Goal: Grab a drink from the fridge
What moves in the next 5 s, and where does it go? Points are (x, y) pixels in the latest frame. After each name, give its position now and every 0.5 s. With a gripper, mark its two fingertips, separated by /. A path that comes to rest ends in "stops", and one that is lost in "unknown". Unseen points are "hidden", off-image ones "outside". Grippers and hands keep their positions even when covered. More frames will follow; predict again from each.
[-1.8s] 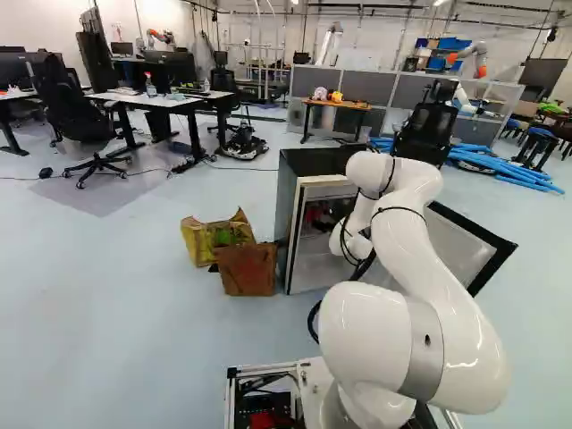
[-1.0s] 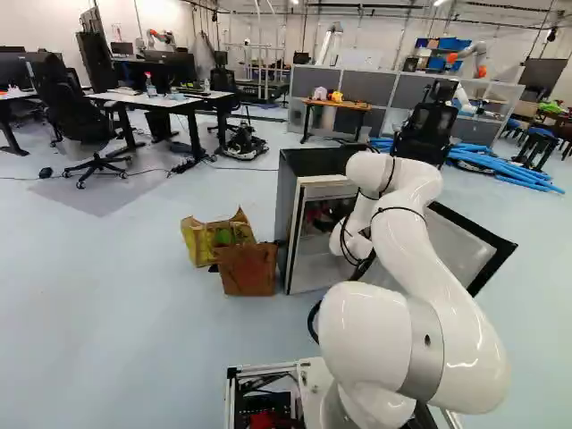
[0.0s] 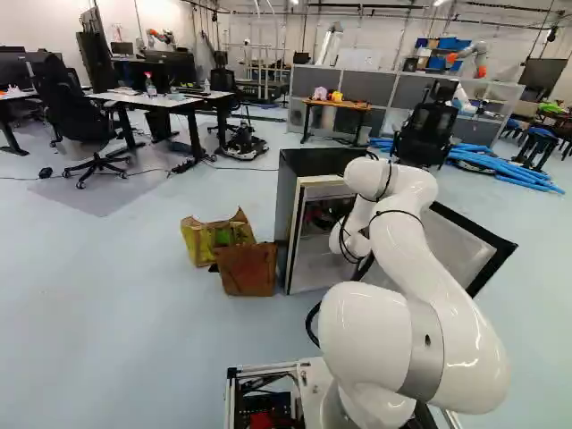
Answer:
red soda can: (322, 215) (322, 215) (322, 215) (322, 215) (322, 215) (322, 215) (322, 215) (324, 215) (327, 215) (330, 216) (333, 217)
robot's right gripper: (312, 214)/(328, 212) (313, 213)/(328, 210) (312, 212)/(328, 209) (312, 210)/(327, 207) (312, 210)/(327, 207) (315, 209)/(322, 207) (315, 210)/(323, 208) (317, 213)/(324, 211) (320, 213)/(328, 211) (323, 213)/(332, 212) (325, 213)/(334, 212)

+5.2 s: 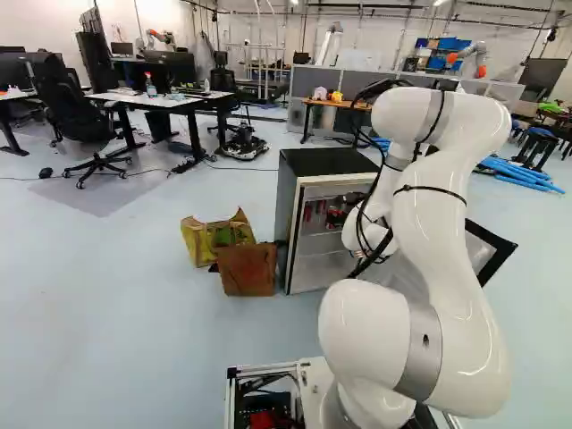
red soda can: (334, 217) (337, 218) (339, 217) (340, 212) (342, 207) (344, 203) (347, 197) (349, 188) (349, 176) (349, 163) (344, 156)
robot's right gripper: (325, 213)/(335, 213) (328, 213)/(338, 213) (330, 212)/(341, 212) (332, 208)/(343, 207) (333, 200)/(345, 200) (335, 197)/(347, 196) (337, 192)/(349, 191) (340, 183)/(352, 182) (342, 172)/(355, 170) (341, 159)/(353, 157) (336, 151)/(348, 149)

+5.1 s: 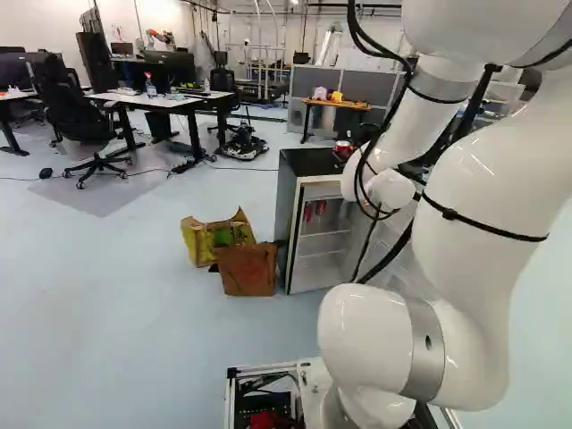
robot's right gripper: (334, 150)/(346, 148) (329, 147)/(341, 146) (326, 148)/(337, 147) (324, 150)/(335, 150) (321, 152)/(332, 153) (317, 150)/(327, 151) (316, 152)/(327, 152) (316, 153)/(327, 154) (308, 154)/(337, 155) (310, 158)/(341, 159) (316, 155)/(349, 157)

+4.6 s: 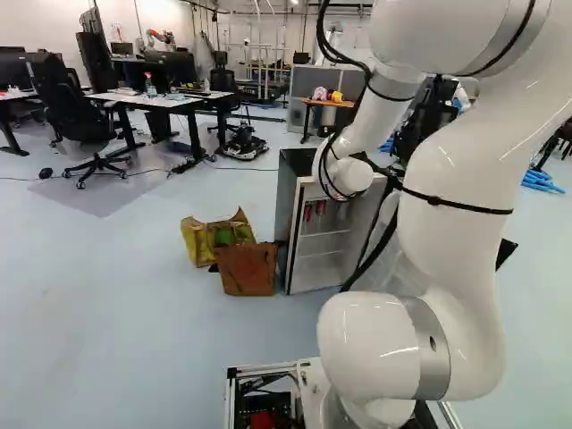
robot's right gripper: (311, 157)/(342, 159) (318, 156)/(351, 158) (330, 166)/(365, 168) (342, 172)/(379, 174) (358, 171)/(397, 174) (373, 172)/(414, 176) (387, 170)/(430, 175) (400, 173)/(444, 179) (412, 175)/(457, 183) (422, 181)/(467, 191) (430, 186)/(475, 199)

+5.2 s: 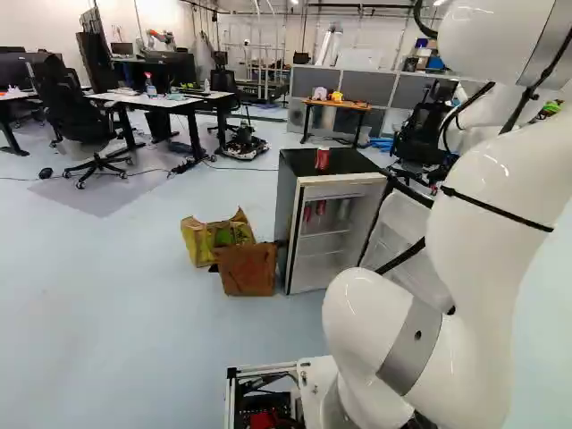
robot's right gripper: (433, 187)/(477, 201) (439, 189)/(481, 206) (442, 190)/(481, 209) (442, 192)/(478, 214) (442, 196)/(476, 219) (437, 199)/(472, 222) (437, 199)/(471, 223) (435, 202)/(469, 226) (434, 204)/(467, 227) (432, 206)/(466, 230) (430, 208)/(464, 233)

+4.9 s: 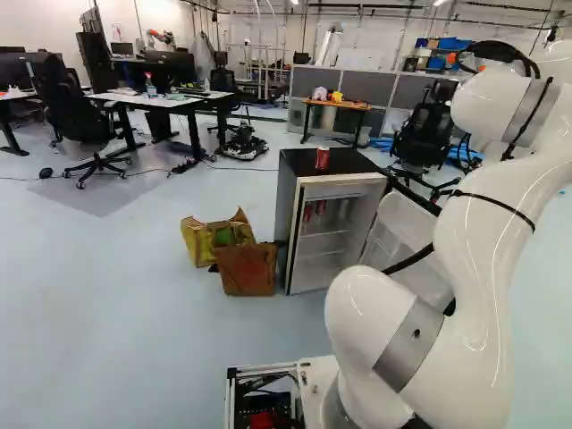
mini fridge door: (421, 259) (414, 260) (405, 261) (394, 262) (383, 263) (372, 264) (363, 263) (355, 261) (349, 258) (346, 255) (343, 253)
robot's right gripper: (430, 208)/(465, 232) (427, 210)/(462, 235) (421, 211)/(457, 237) (415, 212)/(450, 238) (408, 213)/(444, 239) (401, 214)/(436, 239) (393, 214)/(428, 239) (384, 215)/(420, 239) (375, 215)/(410, 239) (366, 216)/(403, 238) (358, 218)/(396, 237)

